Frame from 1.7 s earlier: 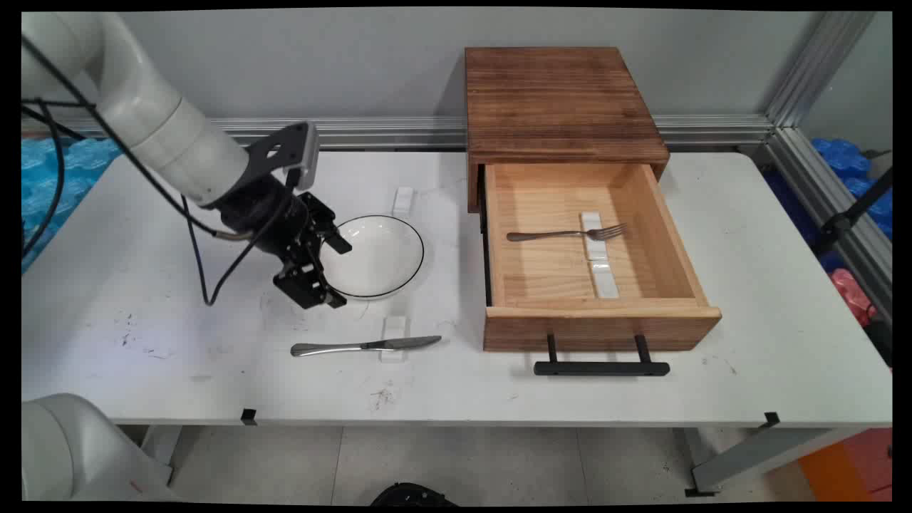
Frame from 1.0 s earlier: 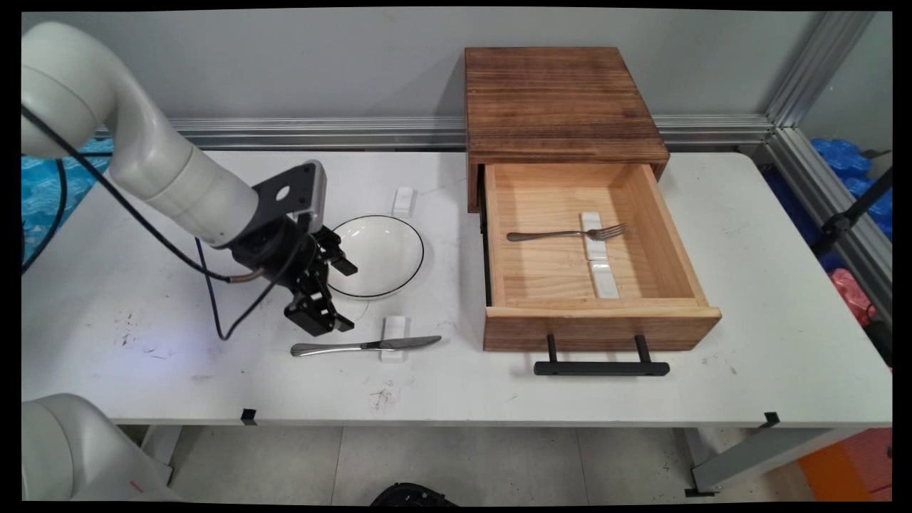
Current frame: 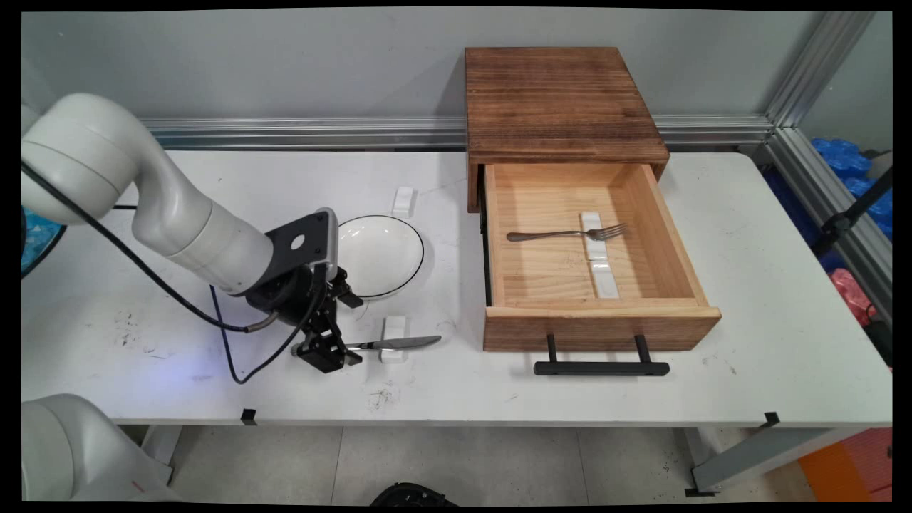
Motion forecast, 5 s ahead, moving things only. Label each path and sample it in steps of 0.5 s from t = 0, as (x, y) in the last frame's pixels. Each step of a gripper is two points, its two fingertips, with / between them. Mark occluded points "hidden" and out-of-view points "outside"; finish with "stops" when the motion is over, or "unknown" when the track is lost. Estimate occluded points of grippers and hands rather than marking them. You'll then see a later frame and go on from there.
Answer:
silver table knife: (366, 345) (366, 345) (366, 344) (365, 343) (364, 342) (360, 336) (354, 323) (350, 301) (366, 264) (404, 223) (452, 199)
black robot gripper: (358, 361)/(359, 302) (358, 365)/(358, 308) (358, 365)/(358, 316) (358, 358)/(358, 326) (358, 351)/(358, 336) (356, 343)/(356, 333) (349, 331)/(350, 320) (345, 309)/(346, 298) (361, 272)/(362, 260) (397, 232)/(398, 221) (446, 208)/(446, 196)

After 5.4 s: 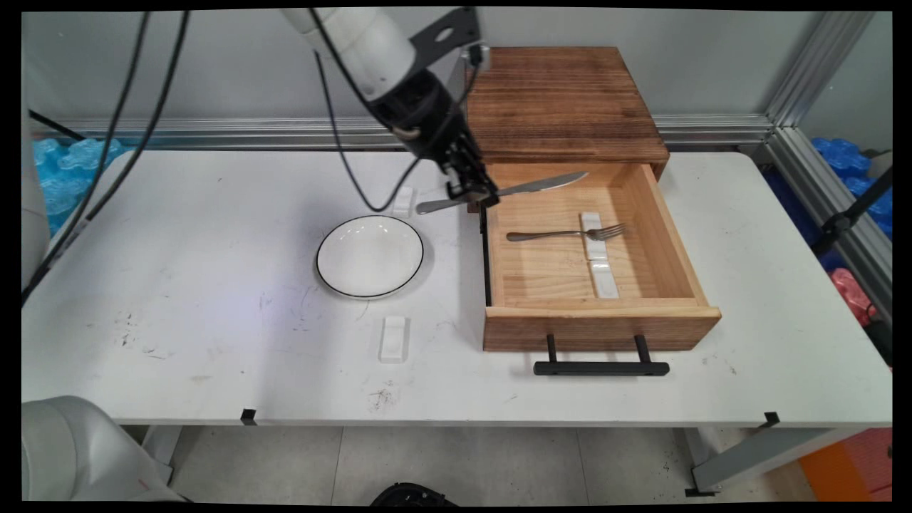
silver table knife: (502, 192) (545, 205) (585, 218) (599, 232) (609, 245) (604, 256) (598, 261) (593, 262) (588, 265) (588, 270) (587, 273)
black robot gripper: (493, 201)/(493, 190) (537, 214)/(536, 203) (576, 227)/(575, 216) (591, 241)/(588, 229) (601, 254)/(598, 243) (597, 265)/(594, 253) (591, 269)/(589, 258) (586, 272)/(583, 261) (579, 275)/(578, 263) stops

